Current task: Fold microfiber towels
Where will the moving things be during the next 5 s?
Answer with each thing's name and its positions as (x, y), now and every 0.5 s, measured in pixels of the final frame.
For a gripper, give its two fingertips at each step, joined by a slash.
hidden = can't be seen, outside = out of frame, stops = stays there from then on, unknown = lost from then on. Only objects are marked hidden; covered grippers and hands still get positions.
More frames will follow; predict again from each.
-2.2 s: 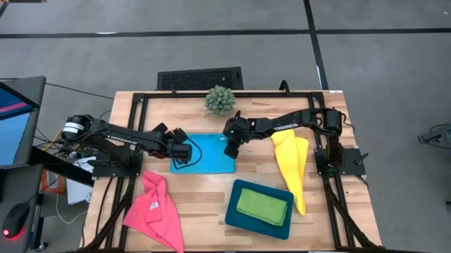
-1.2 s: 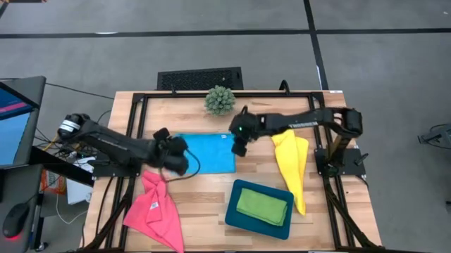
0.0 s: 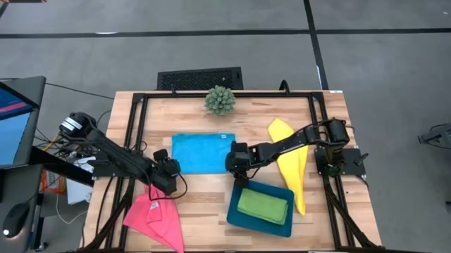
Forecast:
dark teal tray: (261, 207) (270, 199) stops
green microfiber towel: (263, 206) (270, 195) stops
robot's left gripper: (175, 166)/(177, 175) (175, 167)/(177, 175) (174, 173)/(174, 173) (176, 164)/(176, 164) (176, 150)/(176, 150) (179, 145)/(179, 146) (178, 144)/(178, 145) (175, 142)/(178, 148) (176, 141)/(179, 146) (188, 145)/(188, 146) (182, 147)/(182, 147)
robot's right gripper: (233, 173)/(232, 165) (234, 172)/(234, 165) (234, 168)/(234, 168) (232, 158)/(232, 157) (233, 148)/(234, 146) (233, 145)/(233, 143) (235, 143)/(236, 140) (233, 140)/(235, 135) (231, 137)/(233, 132) (230, 141)/(231, 137) (232, 142)/(234, 138)

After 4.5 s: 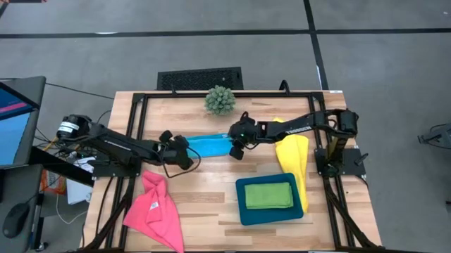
blue microfiber towel: (205, 146) (207, 146) (209, 146) (210, 145) (211, 144) (211, 144) (211, 144) (212, 144) (217, 145) stops
robot's left gripper: (188, 145)/(188, 146) (182, 147)/(182, 147) (184, 148)/(184, 148) (206, 143)/(206, 143) (205, 143)/(205, 143) (206, 144)/(206, 144) (207, 143)/(207, 143) (208, 143)/(208, 143) (217, 144)/(217, 144) (225, 144)/(225, 144) (228, 146)/(228, 146)
robot's right gripper: (230, 141)/(231, 137) (232, 142)/(234, 138) (232, 135)/(234, 130) (238, 140)/(243, 133) (237, 143)/(244, 137) (237, 148)/(244, 142) (236, 146)/(241, 142) (238, 142)/(239, 142) (238, 143)/(238, 143) (244, 140)/(244, 140) (243, 139)/(243, 139)

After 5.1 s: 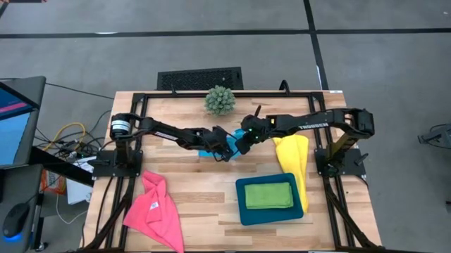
robot's left gripper: (227, 146)/(227, 146) (218, 155)/(218, 155) (203, 150)/(203, 150) (199, 154)/(199, 154) (207, 155)/(207, 155) (214, 156)/(214, 156) (216, 157)/(216, 157) (200, 147)/(200, 147) (199, 147)/(199, 147) (209, 150)/(209, 150) (214, 150)/(214, 150)
robot's right gripper: (243, 139)/(243, 138) (240, 139)/(241, 138) (234, 142)/(235, 141) (233, 142)/(234, 141) (232, 143)/(233, 142) (230, 142)/(231, 141) (232, 139)/(233, 138) (232, 140)/(233, 139) (231, 140)/(232, 139) (231, 140)/(232, 139) (226, 144)/(227, 143)

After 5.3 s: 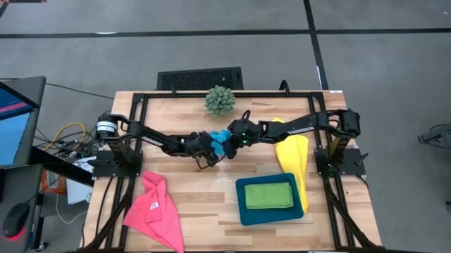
robot's left gripper: (215, 150)/(215, 150) (216, 149)/(216, 149) (216, 150)/(216, 150) (219, 152)/(219, 152) (207, 153)/(207, 153) (220, 146)/(220, 146) (215, 151)/(215, 151) (207, 150)/(207, 150) (210, 141)/(210, 141) (215, 140)/(215, 140) (209, 138)/(209, 138)
robot's right gripper: (223, 143)/(224, 142) (221, 143)/(224, 139) (224, 142)/(229, 136) (231, 146)/(237, 140) (228, 148)/(234, 142) (225, 147)/(231, 140) (232, 145)/(238, 139) (230, 148)/(237, 142) (229, 143)/(234, 136) (231, 145)/(238, 140) (226, 143)/(233, 140)

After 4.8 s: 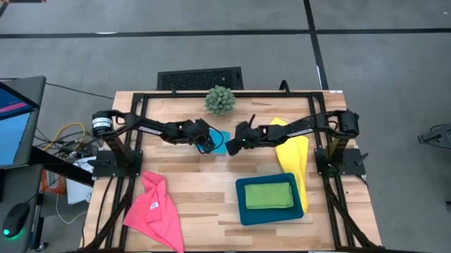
blue microfiber towel: (212, 142) (216, 143) (218, 143) (219, 145) (219, 146) (219, 147) (222, 147) (226, 144) (242, 152) (270, 181) (266, 191)
robot's left gripper: (209, 137)/(209, 137) (211, 143)/(211, 143) (210, 143)/(210, 143) (211, 140)/(211, 140) (197, 140)/(201, 142) (203, 152)/(212, 154) (213, 153)/(217, 154) (221, 147)/(221, 147) (230, 152)/(231, 152) (271, 186)/(271, 186) (265, 195)/(265, 196)
robot's right gripper: (230, 144)/(237, 140) (224, 145)/(232, 142) (227, 150)/(234, 147) (229, 148)/(236, 144) (228, 148)/(235, 144) (228, 148)/(234, 144) (230, 149)/(237, 144) (258, 145)/(264, 139) (282, 133)/(287, 128) (290, 135)/(293, 130) (290, 146)/(292, 140)

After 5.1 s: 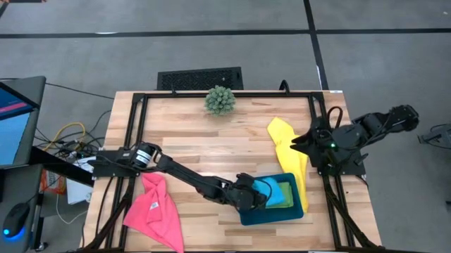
yellow microfiber towel: (291, 158) (291, 158) (291, 158) (291, 158) (291, 158) (291, 158) (291, 158) (291, 158) (290, 157) (287, 152) (284, 147)
robot's left gripper: (264, 196)/(265, 197) (259, 202)/(265, 205) (249, 199)/(255, 203) (250, 179)/(255, 185) (254, 127)/(258, 132) (257, 119)/(261, 125) (272, 133)/(275, 139) (274, 137)/(277, 143) (277, 137)/(279, 144) (276, 145)/(279, 151) (277, 150)/(278, 150)
robot's right gripper: (290, 147)/(292, 141) (288, 148)/(290, 142) (288, 153)/(290, 146) (295, 141)/(301, 135) (294, 143)/(300, 138) (295, 139)/(301, 135) stops

